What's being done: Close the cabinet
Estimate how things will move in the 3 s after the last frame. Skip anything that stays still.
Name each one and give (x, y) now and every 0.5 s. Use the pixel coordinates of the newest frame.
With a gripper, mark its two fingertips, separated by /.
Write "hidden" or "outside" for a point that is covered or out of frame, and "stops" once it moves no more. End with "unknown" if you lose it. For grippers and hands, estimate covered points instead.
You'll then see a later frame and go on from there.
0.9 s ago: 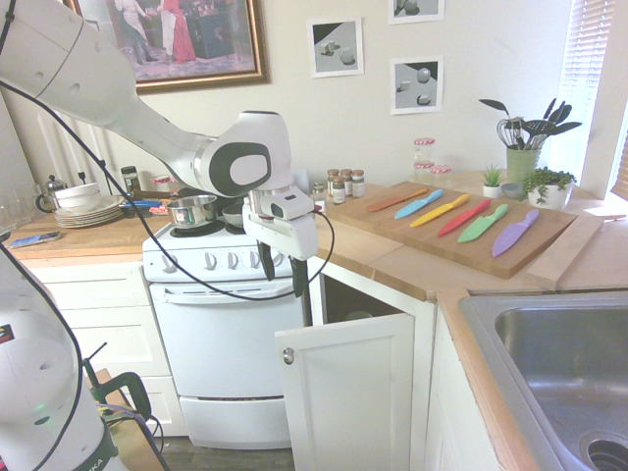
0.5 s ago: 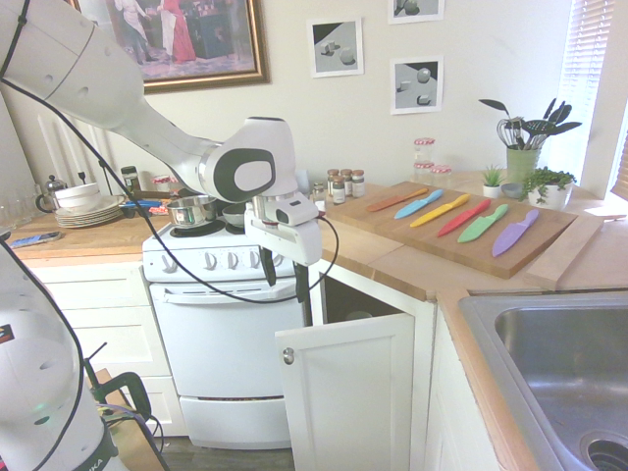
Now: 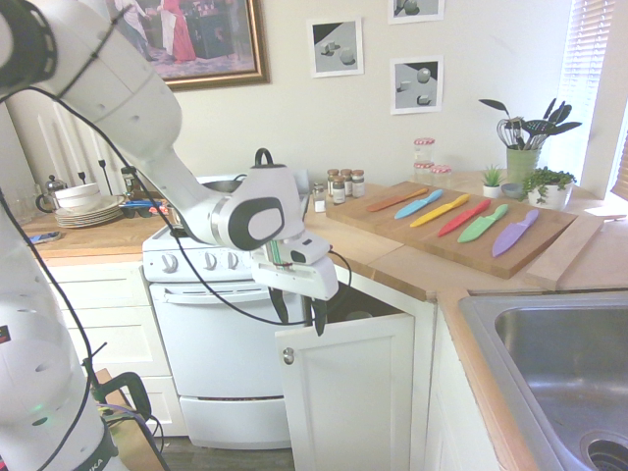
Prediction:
robot gripper: (286, 323)/(320, 335) (297, 351)/(336, 354) (305, 353)/(342, 355) (313, 351)/(338, 353) (322, 347)/(330, 348) (324, 334)/(331, 335) (327, 320)/(332, 321)

